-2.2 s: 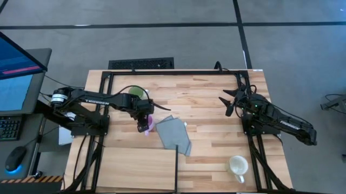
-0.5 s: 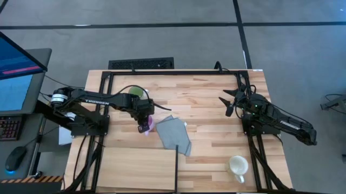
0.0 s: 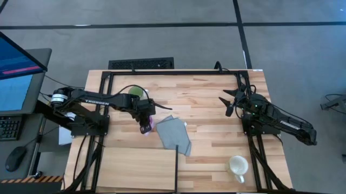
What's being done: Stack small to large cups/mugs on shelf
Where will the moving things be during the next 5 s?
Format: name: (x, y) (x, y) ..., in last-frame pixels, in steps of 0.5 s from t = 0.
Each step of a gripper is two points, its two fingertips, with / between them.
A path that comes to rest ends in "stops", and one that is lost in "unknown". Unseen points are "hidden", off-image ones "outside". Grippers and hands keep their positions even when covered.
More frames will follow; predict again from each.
purple mug: (147, 123) (148, 124) (147, 124) (144, 125) (142, 126) (141, 126) (141, 126) stops
robot's left gripper: (150, 123)/(150, 124) (148, 126)/(148, 127) (145, 126)/(145, 127) (140, 126)/(141, 127) (138, 125)/(139, 126) (140, 123)/(140, 124) (140, 121)/(140, 122) (140, 120)/(140, 121) (138, 120)/(142, 125) stops

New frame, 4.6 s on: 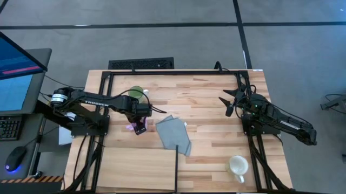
robot's left gripper: (138, 119)/(142, 128) (140, 118)/(143, 127) (141, 114)/(141, 124) (149, 113)/(144, 122) (149, 114)/(142, 123) stops

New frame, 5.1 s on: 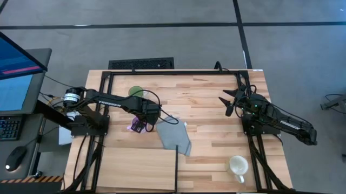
purple mug: (139, 124) (139, 124) (139, 124) (140, 125) (142, 126) (142, 126) (139, 126) (135, 129) (125, 142) (120, 152) (116, 162)
robot's left gripper: (150, 116)/(145, 123) (149, 118)/(146, 122) (148, 118)/(147, 122) (148, 119)/(147, 121) (147, 120)/(147, 121) (147, 120)/(147, 120) (143, 118)/(143, 119) (137, 120)/(137, 120) (126, 132)/(126, 132) (118, 145)/(118, 145) (114, 154)/(114, 154)

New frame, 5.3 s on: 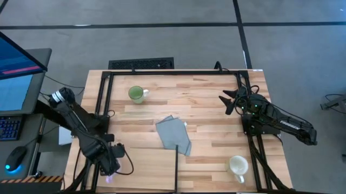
robot's left gripper: (113, 158)/(113, 158) (113, 159)/(113, 159) (114, 159)/(114, 159) (114, 159)/(114, 159) (114, 159)/(114, 160) (114, 159)/(114, 161) (114, 158)/(115, 163) (112, 161)/(112, 167) (114, 159)/(114, 165) (116, 157)/(116, 163) (117, 156)/(117, 162)

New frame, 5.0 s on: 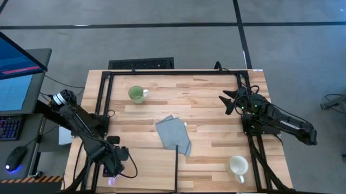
robot's left gripper: (117, 156)/(117, 162) (117, 157)/(116, 163) (113, 152)/(112, 158) (129, 132)/(129, 138) (130, 106)/(133, 111) (117, 80)/(122, 83) (120, 73)/(125, 75) (123, 73)/(128, 75) (123, 80)/(128, 81) (125, 89)/(130, 88) (127, 93)/(132, 92)

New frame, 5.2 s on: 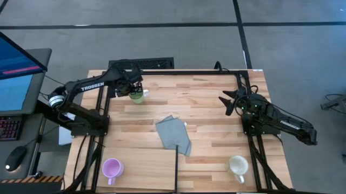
robot's left gripper: (127, 94)/(131, 93) (128, 97)/(132, 96) (128, 95)/(133, 94) (128, 95)/(133, 94) (128, 95)/(133, 95) (128, 96)/(133, 95) (129, 96)/(133, 95) (131, 95)/(131, 95) (131, 96)/(131, 96) (132, 97)/(132, 97) (133, 99)/(133, 99)

